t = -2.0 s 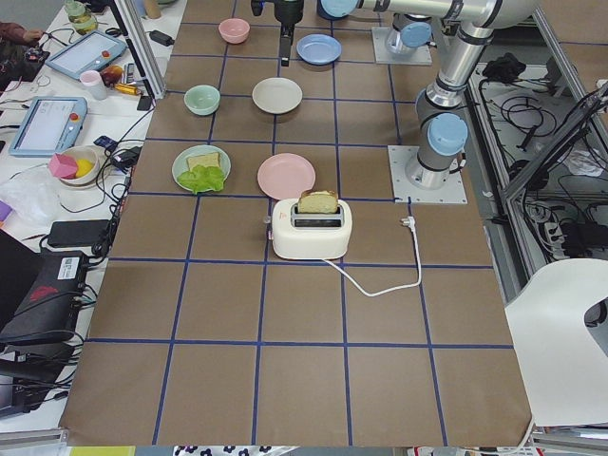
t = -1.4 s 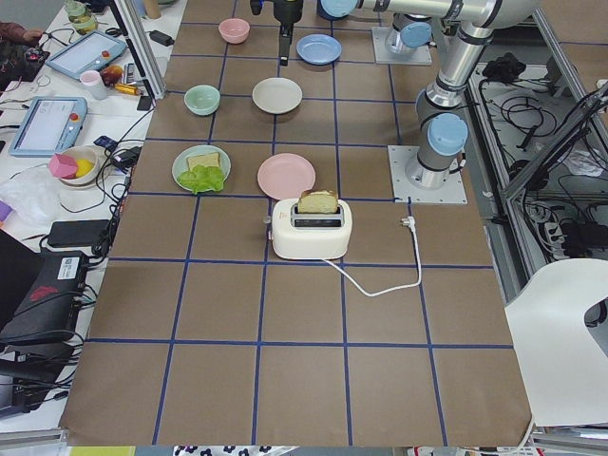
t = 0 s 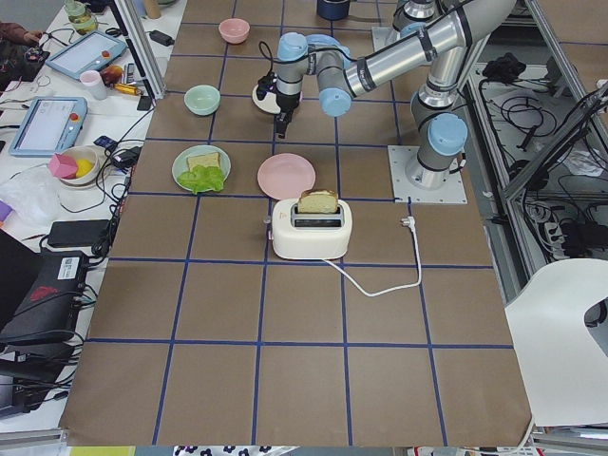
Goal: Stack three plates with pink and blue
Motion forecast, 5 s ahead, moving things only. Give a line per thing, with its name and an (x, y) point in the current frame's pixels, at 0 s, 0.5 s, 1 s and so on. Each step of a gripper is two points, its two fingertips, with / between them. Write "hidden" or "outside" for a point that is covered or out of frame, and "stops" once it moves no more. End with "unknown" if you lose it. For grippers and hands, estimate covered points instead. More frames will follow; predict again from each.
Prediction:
pink plate: (286, 177) (286, 177) (286, 177) (284, 176) (281, 176) (278, 175) (277, 157) (276, 129) (276, 101) (277, 90) (281, 90)
robot's left gripper: (283, 138)/(289, 122) (282, 151)/(289, 139) (281, 160)/(287, 149) (283, 163)/(288, 155) (290, 162)/(293, 157) (291, 159)/(291, 159) (277, 131)/(278, 131) (279, 99)/(280, 99) (286, 80)/(287, 79) (292, 69)/(292, 68) (295, 74)/(296, 73)

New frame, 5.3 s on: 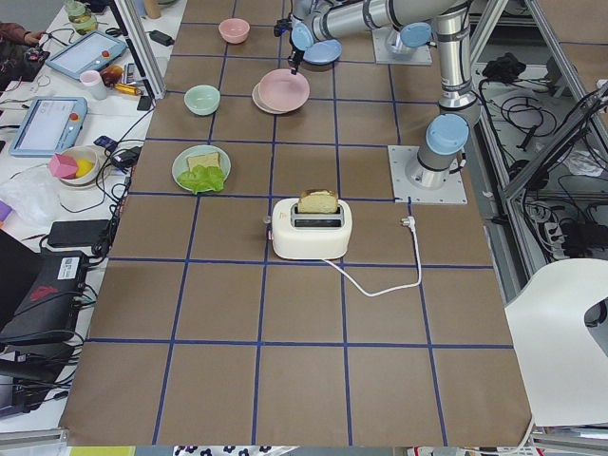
robot's left gripper: (295, 75)/(295, 75) (292, 76)/(292, 76) (291, 77)/(292, 75) (286, 70)/(291, 63) (271, 51)/(279, 39) (259, 53)/(265, 39) (265, 58)/(268, 41) (277, 53)/(281, 34) (283, 50)/(286, 31) (284, 50)/(286, 31) (285, 58)/(286, 41)
robot's right gripper: outside outside outside outside outside outside (319, 10)/outside (328, 30)/(329, 19) (327, 39)/(328, 29) (322, 44)/(323, 36) (322, 42)/(323, 38)

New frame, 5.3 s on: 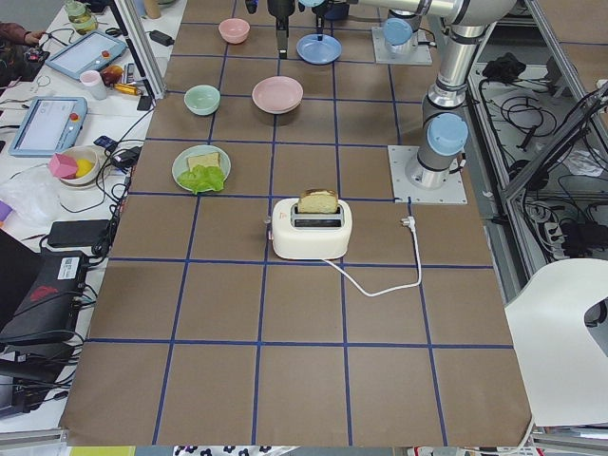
blue plate: (318, 48) (310, 47) (302, 46) (293, 51) (285, 63) (282, 77) (280, 88) stops
robot's left gripper: (284, 61)/(284, 43) (284, 56)/(285, 39) (283, 52)/(285, 34) (281, 50)/(283, 32) stops
robot's right gripper: (322, 42)/(323, 38) (322, 40)/(322, 39) (311, 35)/(311, 34) (295, 35)/(295, 35) (290, 51)/(290, 51) (286, 70)/(286, 70) (282, 73)/(282, 72) (275, 65)/(276, 58) (269, 27)/(270, 14) outside outside

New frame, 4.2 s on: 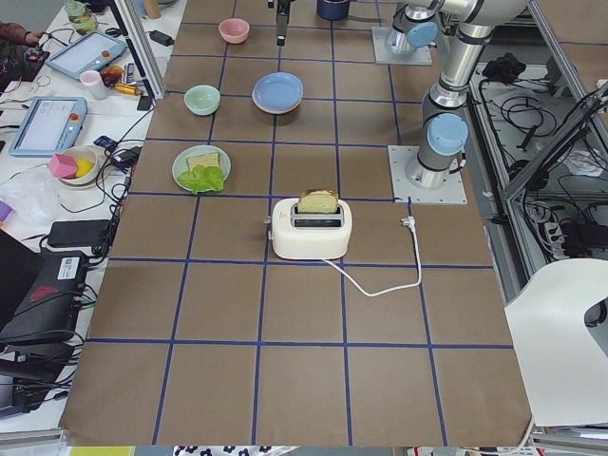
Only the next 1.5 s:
robot's right gripper: (274, 8)/outside outside outside outside

